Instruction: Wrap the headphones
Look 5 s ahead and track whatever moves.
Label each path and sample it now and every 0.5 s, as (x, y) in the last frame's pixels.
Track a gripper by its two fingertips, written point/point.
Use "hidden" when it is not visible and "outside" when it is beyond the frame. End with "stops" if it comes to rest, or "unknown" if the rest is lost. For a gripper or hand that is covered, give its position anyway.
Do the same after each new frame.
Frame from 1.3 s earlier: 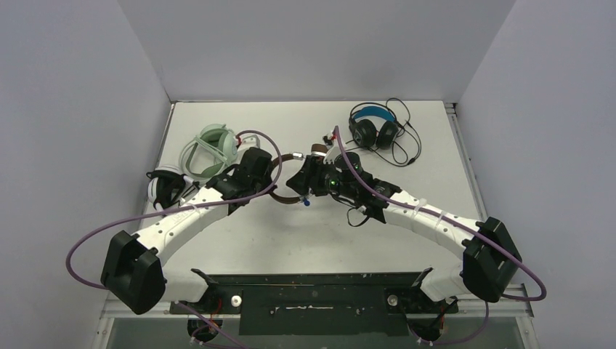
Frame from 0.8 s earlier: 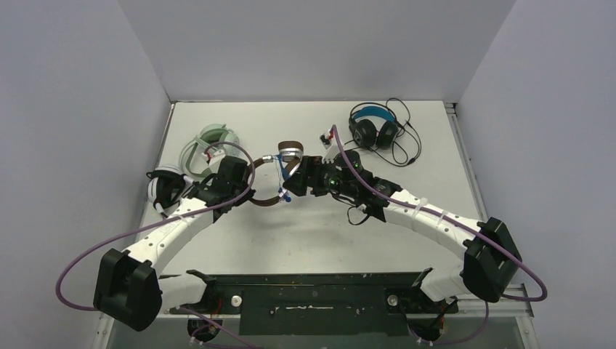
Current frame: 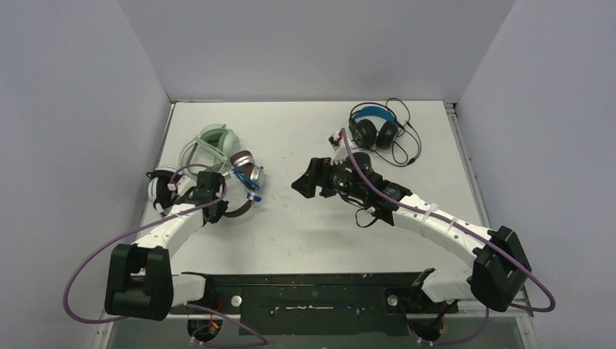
brown and silver headphones with blue cable: (240, 183) (234, 174) (229, 164) stops
mint green headphones: (209, 151) (205, 144) (202, 136) stops
robot's left gripper: (220, 212)/(221, 210) (210, 211)/(211, 209) (210, 193)/(212, 190) (207, 193)/(220, 174) (192, 182)/(212, 161) (203, 182)/(230, 173) (224, 180)/(253, 178) (210, 189)/(238, 183) (197, 196)/(226, 189) (197, 190)/(226, 184) (200, 188)/(228, 185)
robot's right gripper: (293, 185)/(312, 181) (306, 178)/(325, 175) (312, 174)/(331, 171) (318, 174)/(339, 170) (328, 172)/(353, 167) (347, 176)/(375, 169) (354, 174)/(384, 167) (383, 172)/(413, 171) (404, 173)/(434, 176) (402, 181)/(431, 184) (396, 175)/(424, 176)

